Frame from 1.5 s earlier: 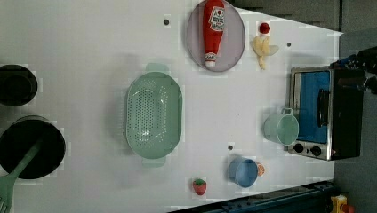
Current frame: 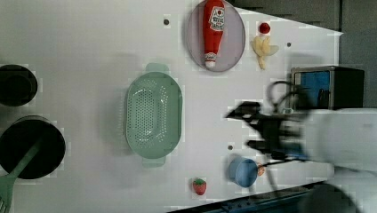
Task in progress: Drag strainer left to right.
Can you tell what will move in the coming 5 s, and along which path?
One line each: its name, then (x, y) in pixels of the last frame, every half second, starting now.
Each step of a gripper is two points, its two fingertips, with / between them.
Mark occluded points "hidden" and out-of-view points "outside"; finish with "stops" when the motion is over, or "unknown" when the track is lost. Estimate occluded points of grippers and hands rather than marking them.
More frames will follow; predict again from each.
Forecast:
green oval strainer: (154, 115) (154, 115) (154, 115) (165, 115) (169, 115) (178, 115) (199, 114) (221, 112) (243, 111) (247, 112) (247, 112)
black robot gripper: (224, 117)/(246, 144) (172, 126)/(186, 155) (156, 119)/(165, 147) (170, 102)/(173, 129) (173, 99)/(176, 127) (183, 104)/(186, 131) (203, 104)/(205, 130) (224, 104)/(226, 128) (245, 103)/(246, 126) (251, 100)/(256, 122) (257, 95)/(267, 116)

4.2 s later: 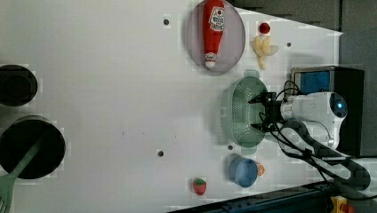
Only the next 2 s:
black robot gripper: (248, 102)/(250, 125) (254, 98)/(261, 119) (283, 95)/(294, 119) (333, 105)/(345, 132) (349, 115)/(363, 142)

